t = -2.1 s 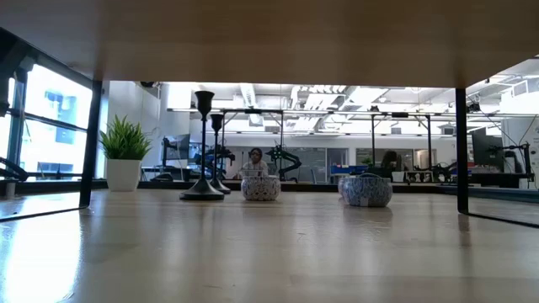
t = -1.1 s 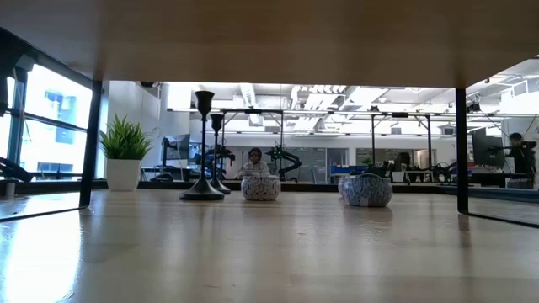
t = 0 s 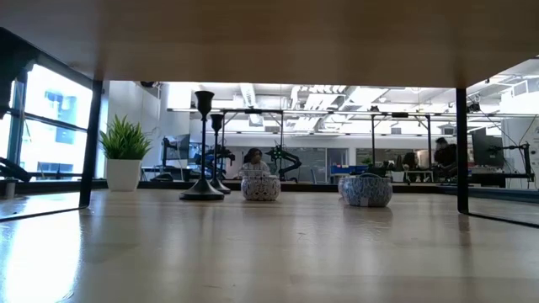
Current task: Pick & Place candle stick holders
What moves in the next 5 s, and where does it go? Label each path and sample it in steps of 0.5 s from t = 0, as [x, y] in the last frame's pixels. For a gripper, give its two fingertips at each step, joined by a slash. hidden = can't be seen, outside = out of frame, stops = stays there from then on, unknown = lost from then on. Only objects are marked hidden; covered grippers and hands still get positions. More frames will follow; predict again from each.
white and purple patterned candle tin: [261, 188] [261, 188] [261, 188] [261, 188] [261, 188] [262, 184] [264, 181] [264, 181] [265, 173] [268, 134] hidden
left gripper: outside outside [280, 128]/[272, 134] [275, 145]/[266, 149] [269, 159]/[258, 162] [264, 175]/[254, 174] [265, 191]/[256, 186] [265, 192]/[258, 187] [262, 184]/[261, 180] [264, 143]/[263, 142] outside

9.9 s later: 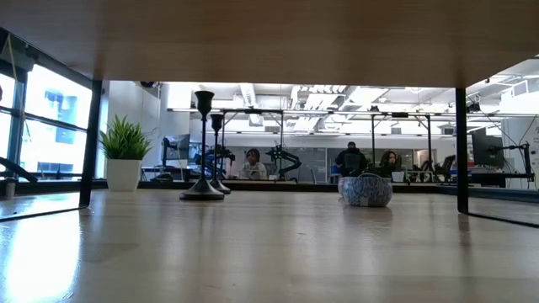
white and purple patterned candle tin: hidden hidden hidden hidden [299, 177] [311, 180] [318, 182] [320, 183] stops

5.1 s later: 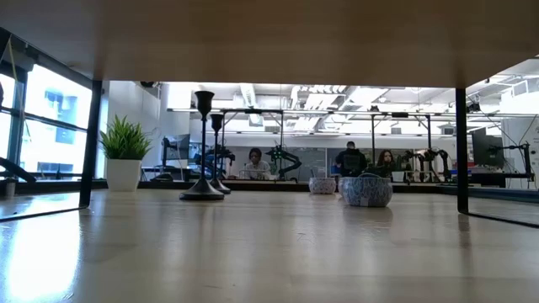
pale pink patterned candle tin: [355, 187] [355, 187] [355, 187] [355, 187] [355, 187] [355, 187] [355, 187] [355, 187] [354, 187] [353, 187] [352, 150]
right gripper: outside outside outside outside outside [353, 173]/[360, 173] [352, 181]/[358, 179] [351, 190]/[357, 186] [350, 195]/[356, 190] [349, 195]/[355, 191] [350, 157]/[355, 155]

